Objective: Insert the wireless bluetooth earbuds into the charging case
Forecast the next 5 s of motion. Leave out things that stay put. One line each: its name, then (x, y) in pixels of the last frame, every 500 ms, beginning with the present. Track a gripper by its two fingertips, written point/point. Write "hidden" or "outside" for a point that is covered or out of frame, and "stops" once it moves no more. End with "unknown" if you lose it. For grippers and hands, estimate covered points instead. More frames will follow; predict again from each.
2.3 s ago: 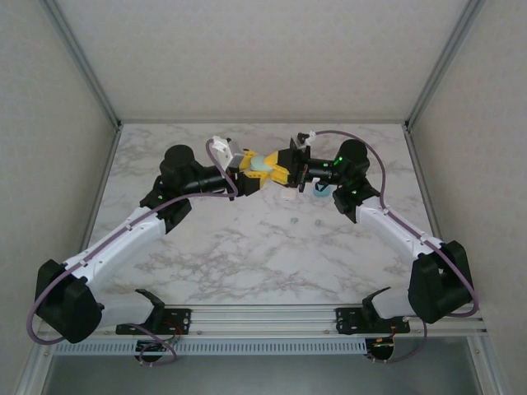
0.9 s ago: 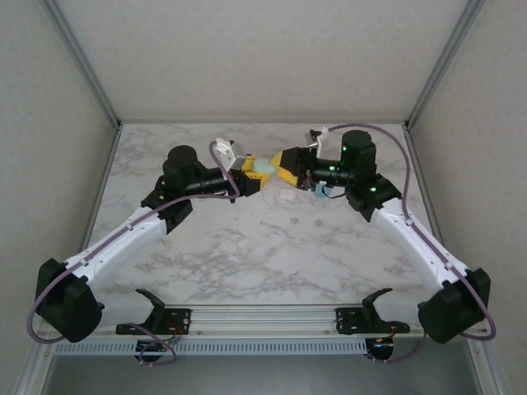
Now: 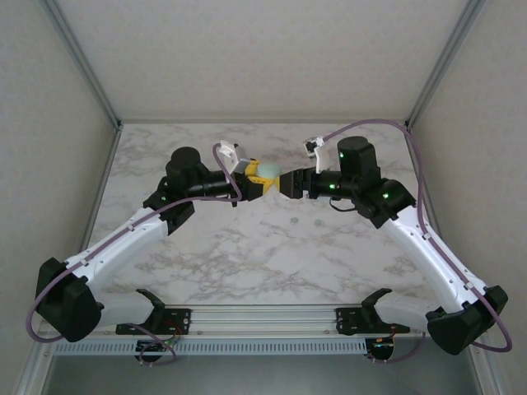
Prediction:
mint green charging case: (268, 171) (268, 170) (270, 170) (269, 167) (265, 167) (261, 168) (257, 169) stops
mint green earbud: (318, 222) (318, 222) (318, 222) (318, 222) (318, 222) (318, 222) (318, 222) (319, 225) (321, 230) stops
robot's left gripper: (273, 174)/(276, 184) (272, 173)/(276, 183) (274, 178)/(277, 188) (273, 175)/(276, 185) (266, 172)/(271, 182) (260, 173)/(265, 183) (259, 176)/(264, 186) stops
robot's right gripper: (277, 180)/(290, 182) (277, 178)/(290, 181) (281, 167)/(293, 172) (282, 162)/(295, 168) (323, 175)/(336, 182) (316, 215)/(328, 221) (309, 211)/(320, 215) (310, 220)/(321, 223) (312, 226)/(324, 230) (311, 222)/(323, 225) (312, 227)/(325, 230)

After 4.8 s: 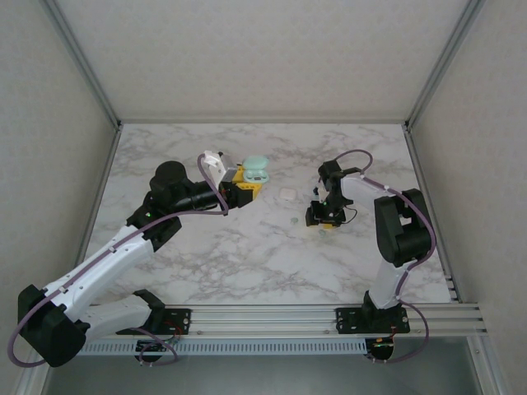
mint green charging case: (256, 170) (256, 170) (257, 170) (252, 169) (246, 166) (239, 164) (242, 167) (251, 174) (259, 179) stops
mint green earbud: (322, 233) (323, 233) (324, 234) (314, 224) (300, 211) (287, 199) (282, 187) (276, 182) (271, 181) stops
robot's left gripper: (258, 177)/(263, 187) (259, 177)/(264, 187) (259, 178)/(264, 187) (259, 178)/(264, 187) (259, 177)/(264, 187) (241, 169)/(247, 178) (245, 174)/(250, 183) (253, 179)/(258, 190) (263, 185)/(266, 195) stops
robot's right gripper: (311, 225)/(324, 228) (313, 230)/(326, 233) (318, 230)/(327, 232) (320, 231)/(326, 233) (317, 228)/(321, 229) (285, 197)/(286, 199) (282, 181)/(283, 184) (274, 175)/(275, 178) (269, 176)/(271, 179) stops

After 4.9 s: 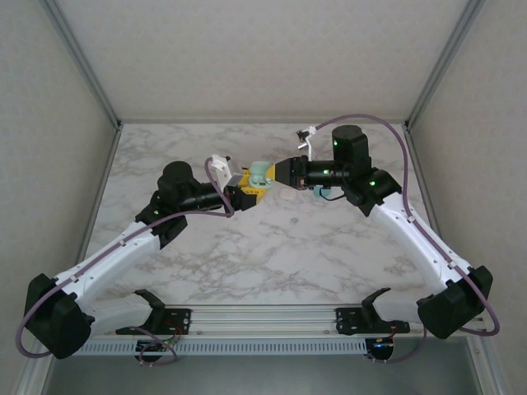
mint green charging case: (261, 175) (261, 175) (260, 173) (259, 171) (250, 171) (246, 175) (246, 175) (247, 176) (248, 176) (248, 176) (245, 172)
mint green earbud: (268, 181) (266, 180) (266, 179) (265, 178) (256, 178) (253, 181) (253, 181) (254, 182) (254, 182) (254, 182) (251, 178)
mint green earbud: (294, 221) (294, 221) (294, 221) (294, 221) (294, 221) (294, 221) (294, 221) (294, 221) (294, 221) (294, 221) (283, 203)
robot's left gripper: (264, 182)/(268, 192) (264, 181)/(268, 191) (264, 180)/(269, 190) (262, 177)/(267, 188) (253, 176)/(258, 187) (248, 180)/(254, 191) stops
robot's right gripper: (267, 175)/(269, 177) (267, 174)/(271, 177) (268, 174)/(274, 179) (279, 174)/(287, 177) (296, 201)/(306, 207) (289, 221)/(301, 227) (289, 219)/(298, 224) (288, 216)/(296, 220) (291, 217)/(298, 219) (292, 218)/(297, 219) (279, 199)/(284, 202)

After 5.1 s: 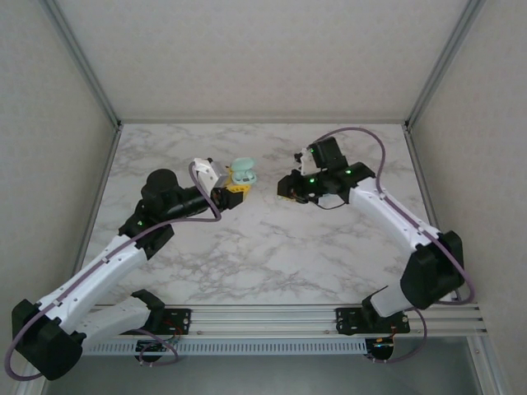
mint green earbud: (280, 198) (274, 184) (259, 179) (253, 177) (252, 177) (251, 177) (247, 178) stops
robot's right gripper: (277, 193)/(281, 196) (272, 180)/(274, 183) (256, 172)/(259, 175) (252, 170)/(255, 173) (251, 170)/(255, 173) (250, 171)/(253, 173) (246, 171)/(249, 173) stops

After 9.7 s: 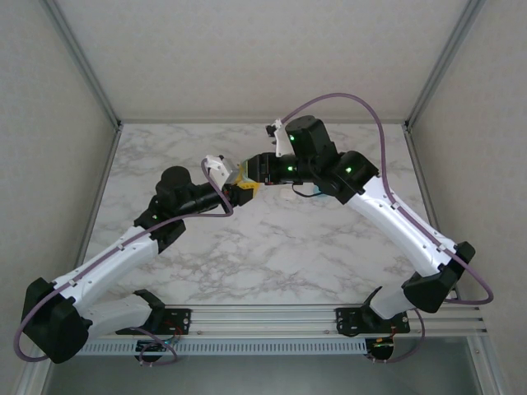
mint green charging case: (252, 171) (252, 171) (255, 174) (257, 177) (260, 180) (262, 183) (265, 185) (272, 202) (279, 224) stops
robot's left gripper: (255, 175)/(261, 184) (255, 175)/(261, 185) (260, 182)/(265, 192) (260, 182)/(265, 192) (260, 179)/(265, 190) (261, 175)/(266, 185) (257, 171)/(268, 190) (244, 171)/(260, 190) (228, 164)/(253, 186) (225, 166)/(251, 188) (214, 166)/(243, 183)
robot's right gripper: (248, 169)/(255, 171) (253, 166)/(260, 168) (277, 150)/(288, 155) (258, 160)/(270, 167) (260, 172)/(268, 182) (257, 173)/(260, 180) (261, 177)/(263, 183) (277, 196)/(281, 201) (278, 217)/(281, 222) (277, 220)/(284, 228) (310, 196)/(326, 206)

